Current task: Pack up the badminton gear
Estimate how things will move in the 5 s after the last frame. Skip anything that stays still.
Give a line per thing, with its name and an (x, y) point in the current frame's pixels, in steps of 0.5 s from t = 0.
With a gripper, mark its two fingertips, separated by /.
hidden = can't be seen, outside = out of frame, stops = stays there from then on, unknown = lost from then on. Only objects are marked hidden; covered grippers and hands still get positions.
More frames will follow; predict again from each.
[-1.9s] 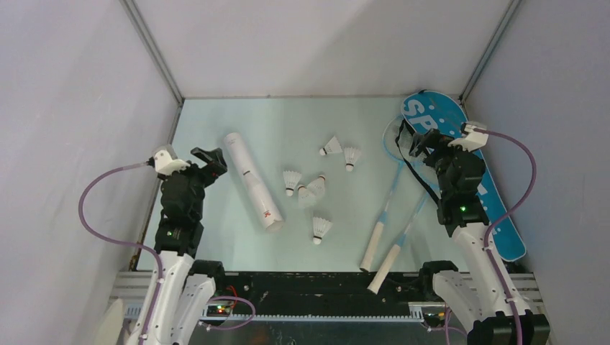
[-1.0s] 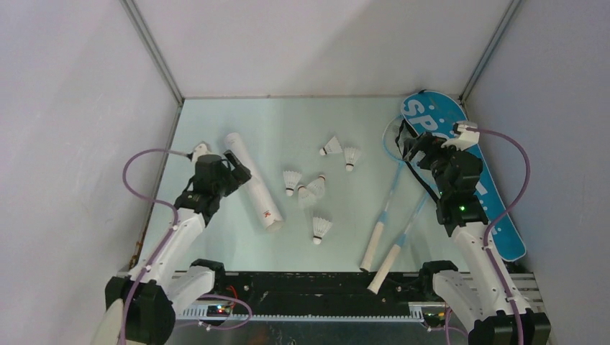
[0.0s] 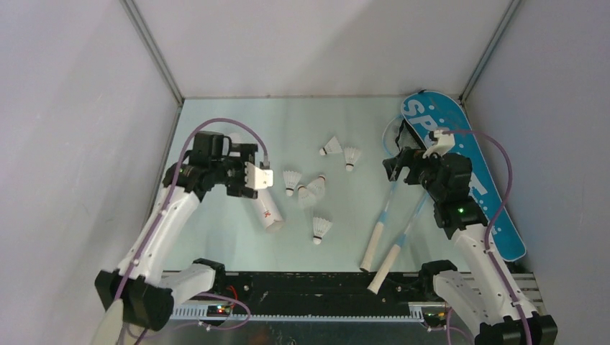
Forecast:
white shuttlecock tube: (253, 181) (253, 181) (253, 181) (255, 180) (255, 183) (250, 184) (247, 167) (259, 141) (257, 153) (265, 171) (275, 176)
clear round tube lid: (274, 226) (274, 226) (274, 226) (279, 223) (283, 226) (289, 220) (299, 185) (294, 124) (257, 123) (261, 135) (277, 143)
robot's left gripper: (253, 153)/(253, 182) (256, 178)/(248, 202) (258, 175)/(250, 198) (262, 175)/(252, 197) (264, 177)/(253, 196) (263, 193)/(255, 204) (263, 170)/(260, 181) (264, 124)/(271, 136) (258, 138)/(269, 146) (270, 162)/(279, 169) (282, 165)/(292, 176)
robot's right gripper: (385, 160)/(410, 160) (380, 167)/(404, 166) (376, 168)/(399, 166) (371, 163)/(394, 161) (367, 162)/(390, 160) (366, 161)/(388, 158) (363, 163)/(385, 158) (372, 158)/(396, 148) (361, 161)/(380, 145) (333, 169)/(343, 139) (317, 170)/(315, 133)

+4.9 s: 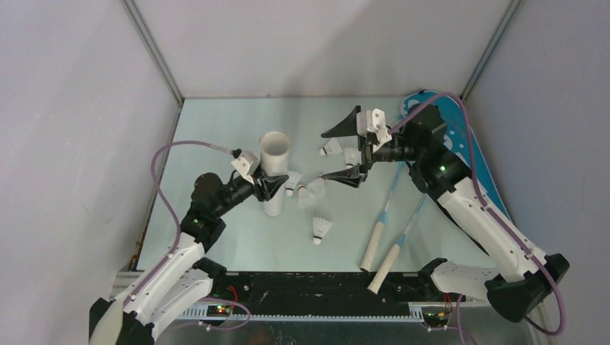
white shuttlecock tube: (274, 176) (282, 176) (285, 175) (286, 177) (281, 177) (273, 176) (269, 177) stops
clear round tube lid: (274, 143) (289, 145) (296, 147) (303, 146) (334, 134) (357, 144) (358, 177) (359, 198) (359, 198) hidden hidden
robot's left gripper: (279, 166)/(288, 176) (290, 165)/(299, 177) (292, 167)/(300, 179) (293, 168)/(301, 181) (289, 169)/(297, 182) (276, 167)/(287, 178) (267, 168)/(280, 178) stops
robot's right gripper: (322, 174)/(321, 136) (298, 181)/(293, 148) (295, 163)/(295, 162) (300, 166)/(300, 166) (328, 126)/(328, 126) (352, 149)/(352, 149) (352, 198)/(353, 198) (333, 193)/(357, 183) (317, 216)/(330, 203) (316, 223)/(320, 218) (319, 217)/(319, 217)

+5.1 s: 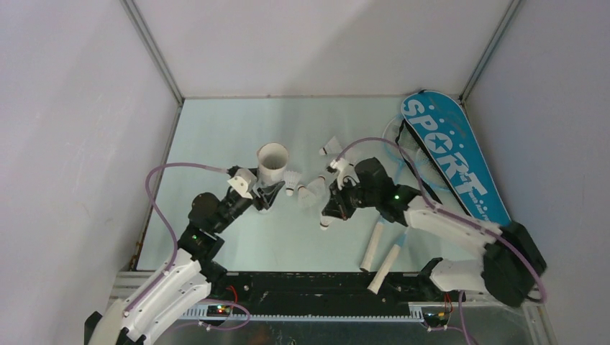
white shuttlecock: (328, 215) (338, 141) (310, 134) (297, 144) (290, 154) (286, 159) stops
robot's right gripper: (322, 212)/(322, 212) (336, 147)/(336, 147) (312, 143)/(312, 143) (296, 154)/(296, 154) (286, 165)/(286, 165) (277, 166)/(278, 152) (291, 171)/(294, 132) (316, 156)/(332, 124) (314, 185)/(332, 169) (314, 191)/(328, 178) (315, 187)/(327, 176)

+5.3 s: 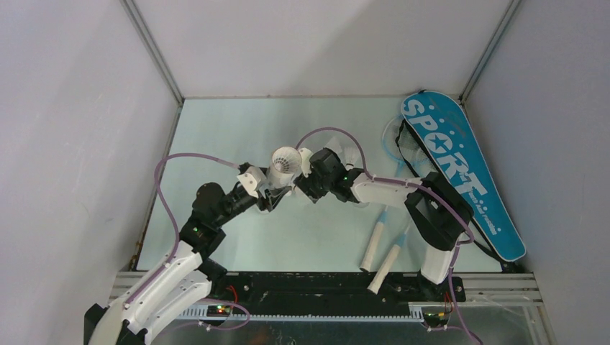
white shuttlecock tube: (275, 179) (276, 179) (276, 179) (276, 179) (276, 179) (284, 184) (292, 188) (296, 192) (298, 195) stops
white shuttlecock: (284, 162) (285, 163) (286, 163) (285, 164) (285, 164) (296, 171) (312, 177) hidden hidden hidden hidden
white shuttlecock: (303, 194) (300, 194) (299, 194) (303, 193) (338, 171) (348, 171) (338, 180) (332, 183) (328, 186) (322, 189) hidden
robot's left gripper: (280, 171)/(292, 186) (280, 172)/(292, 187) (281, 172)/(292, 187) (281, 172)/(292, 187) (281, 172)/(292, 188) (286, 175)/(296, 192) (293, 178)/(301, 196) (291, 184)/(299, 203) (293, 188)/(300, 208) stops
robot's right gripper: (307, 192)/(317, 179) (298, 195)/(306, 178) (299, 192)/(301, 185) (307, 192)/(307, 192) (344, 165)/(344, 165) (360, 163)/(360, 163) (344, 171)/(344, 171) (344, 183)/(344, 183) (331, 185)/(331, 185) (320, 184)/(320, 184) (314, 185)/(316, 182)

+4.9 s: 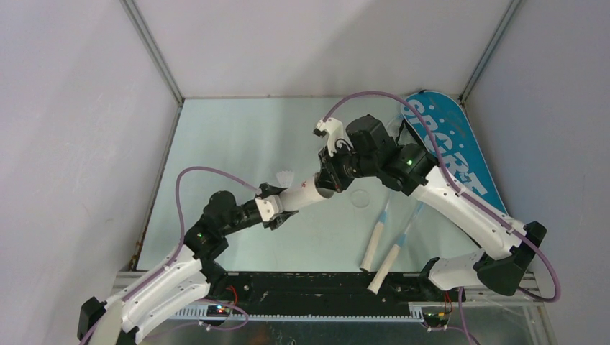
white shuttlecock tube: (296, 197) (294, 195) (279, 189) (259, 186) (259, 188) (260, 189) (268, 193) (285, 200) (291, 203) stops
white shuttlecock: hidden hidden (323, 186) (323, 186) hidden hidden hidden (350, 170) (342, 191) (327, 196) (320, 196)
robot's left gripper: (291, 191)/(298, 210) (289, 192)/(297, 211) (277, 178)/(291, 194) (252, 171)/(270, 179) (253, 173)/(270, 183) (256, 174)/(273, 184) (268, 179)/(283, 194) (286, 189)/(296, 209) (289, 193)/(297, 213) stops
robot's right gripper: (316, 184)/(316, 184) (319, 181)/(329, 168) (350, 159)/(373, 142) (330, 191)/(345, 173) (319, 195)/(326, 171) (321, 186)/(323, 179) (323, 176)/(323, 176) (349, 161)/(349, 161) (339, 185)/(339, 185) (318, 190)/(318, 190) (309, 192)/(309, 192)

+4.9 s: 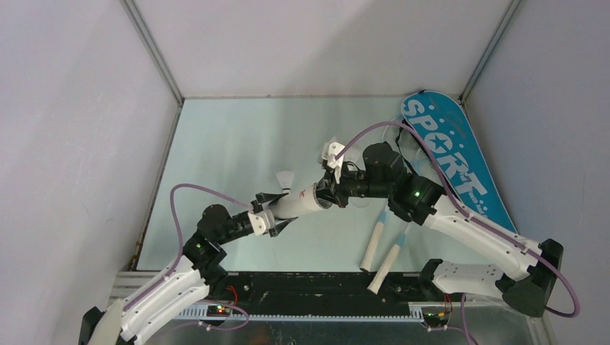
white shuttlecock tube: (294, 204) (293, 203) (290, 206) (289, 206) (287, 204) (272, 196) (266, 193) stops
white shuttlecock: (320, 196) (319, 194) (313, 198) (313, 199) (310, 196) (288, 176) (278, 167) stops
white shuttlecock: (285, 182) (285, 182) (285, 182) (285, 182) (285, 182) (285, 182) (285, 182) (285, 182) (288, 183) (300, 167) (313, 151)
robot's left gripper: (290, 195)/(298, 216) (289, 194)/(298, 214) (289, 195)/(297, 215) (289, 195)/(297, 216) (289, 194)/(297, 214) (273, 181)/(287, 197) stops
robot's right gripper: (309, 193)/(309, 193) (313, 199)/(317, 182) (318, 197)/(327, 169) (308, 193)/(322, 161) (314, 182)/(330, 151) (351, 130)/(376, 114) (293, 150)/(306, 145) (271, 166)/(281, 161) (282, 180)/(285, 179) (287, 171)/(287, 171) (318, 132)/(318, 132)

